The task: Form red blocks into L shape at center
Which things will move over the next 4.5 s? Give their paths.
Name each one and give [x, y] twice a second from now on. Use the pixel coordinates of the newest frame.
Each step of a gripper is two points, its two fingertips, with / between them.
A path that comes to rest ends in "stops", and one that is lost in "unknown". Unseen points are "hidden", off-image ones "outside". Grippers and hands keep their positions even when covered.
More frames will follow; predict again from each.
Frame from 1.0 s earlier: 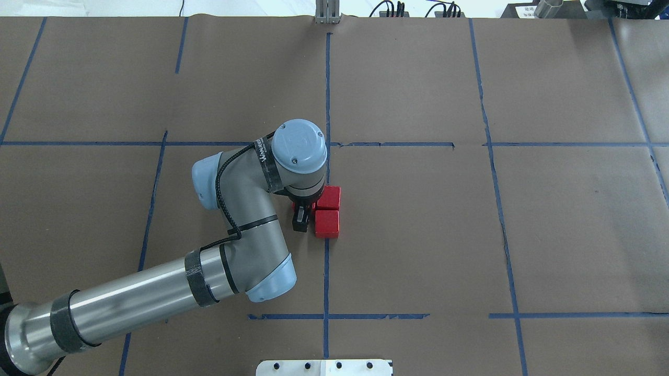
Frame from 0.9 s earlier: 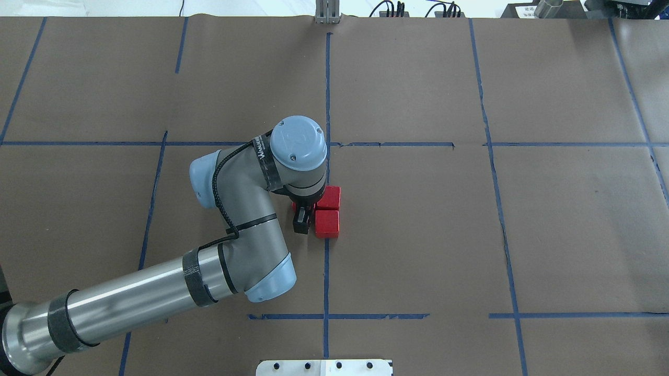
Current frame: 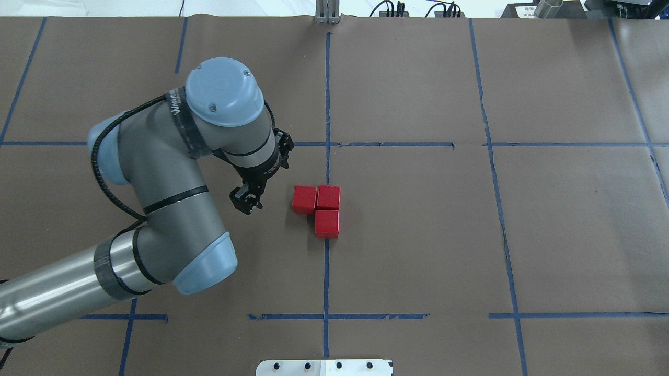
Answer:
robot's left gripper: [258, 204]/[282, 168] [161, 182]/[206, 166] [25, 145]/[73, 151] outside outside outside outside stops

